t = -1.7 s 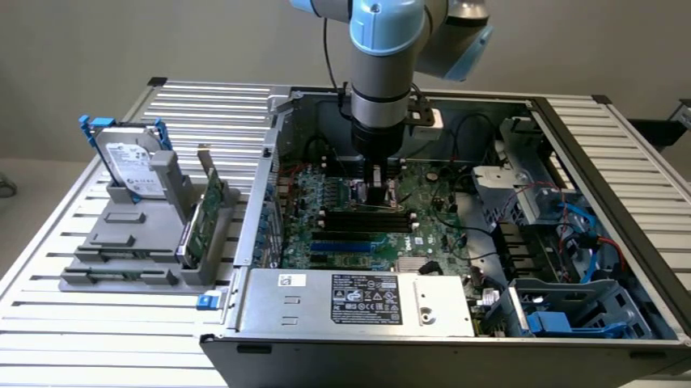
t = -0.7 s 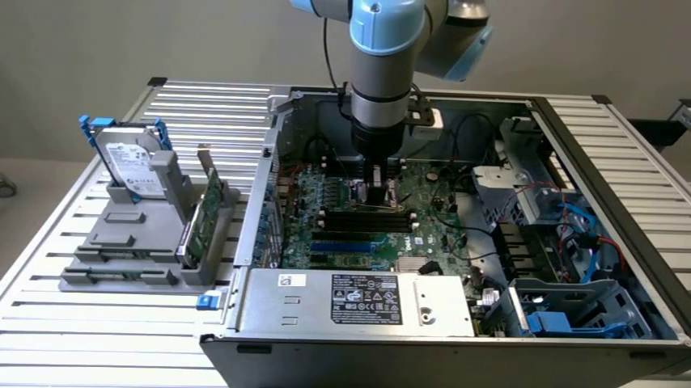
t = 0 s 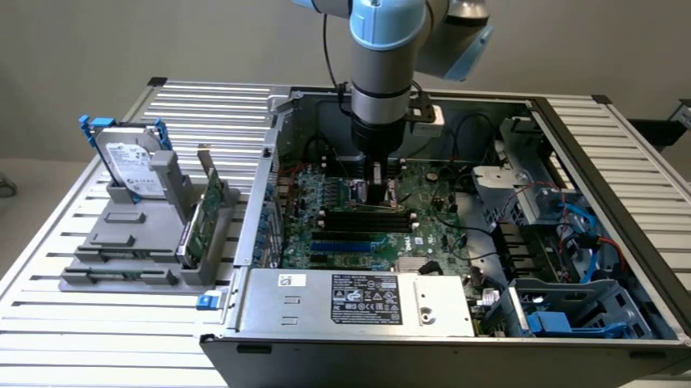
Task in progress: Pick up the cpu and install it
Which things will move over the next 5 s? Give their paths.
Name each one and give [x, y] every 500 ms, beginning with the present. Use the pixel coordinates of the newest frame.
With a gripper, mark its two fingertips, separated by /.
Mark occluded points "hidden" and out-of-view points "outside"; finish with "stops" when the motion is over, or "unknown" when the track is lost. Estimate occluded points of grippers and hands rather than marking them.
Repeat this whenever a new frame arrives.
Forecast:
gripper: [373, 203]/[372, 180] [374, 197]/[373, 173] [375, 190]/[374, 166] [376, 182]/[376, 158] [377, 176]/[376, 152] [378, 174]/[377, 149] [378, 169]/[378, 145] [383, 164]/[382, 144] [395, 158]/[394, 148] [409, 153]/[409, 152] [423, 153]/[423, 152]

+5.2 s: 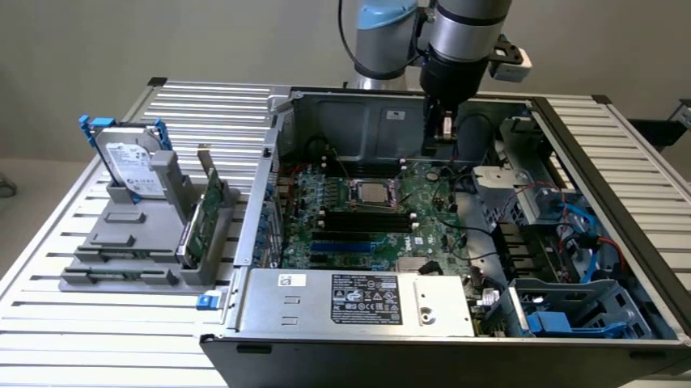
gripper: [429, 154]/[429, 154] [440, 159]/[440, 158] [442, 163]/[442, 163] [441, 167]/[441, 167] [439, 171]/[439, 171] [438, 175]/[438, 175] [432, 179]/[432, 178] [429, 179]/[429, 178] [426, 178]/[426, 177] [420, 175]/[420, 175] [413, 174]/[413, 174]

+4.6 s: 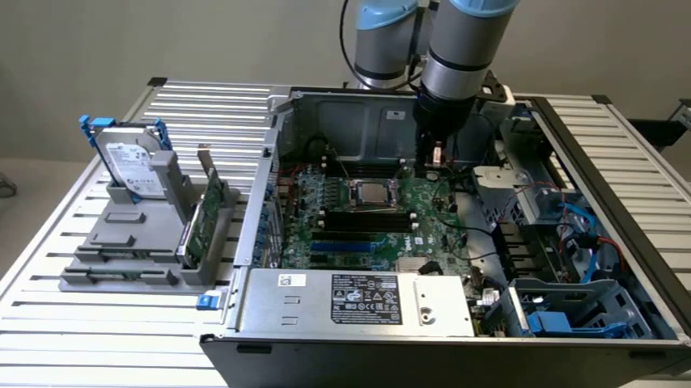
metal CPU socket retention frame: [395, 185] [393, 185] [391, 185] [389, 185] [387, 184] [383, 186] [380, 187] [378, 189] stops
gripper: [419, 175]/[419, 175] [412, 174]/[412, 174] [405, 173]/[405, 173] [398, 172]/[398, 172] [388, 172]/[388, 172] [375, 172]/[375, 172] [364, 175]/[364, 174] [358, 178]/[358, 178] [354, 182]/[354, 182] stops

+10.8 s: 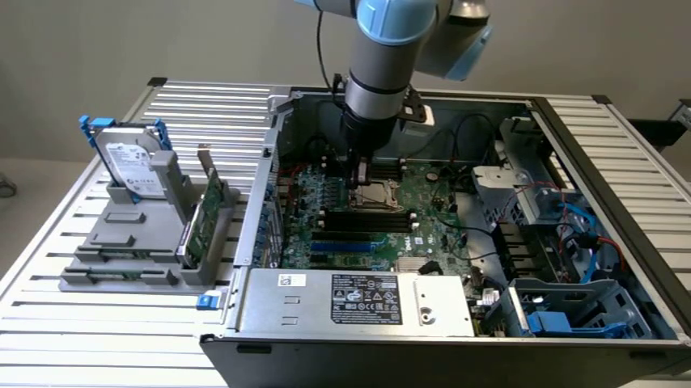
gripper: [352, 186]/[352, 186] [347, 186]/[347, 186] [339, 186]/[339, 186] [337, 186]/[337, 186] [337, 186]/[337, 186] [337, 186]/[337, 186] [334, 183]/[334, 183] [331, 177]/[331, 177] stops

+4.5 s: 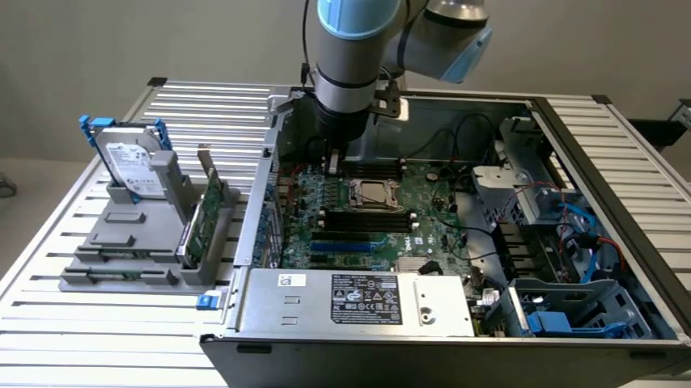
gripper: [332, 175]/[332, 175] [333, 174]/[333, 174] [328, 173]/[328, 172] [325, 171]/[325, 171] [325, 170]/[325, 170] [325, 169]/[325, 169] [326, 168]/[326, 168] [327, 167]/[327, 167] [326, 166]/[326, 166] stops

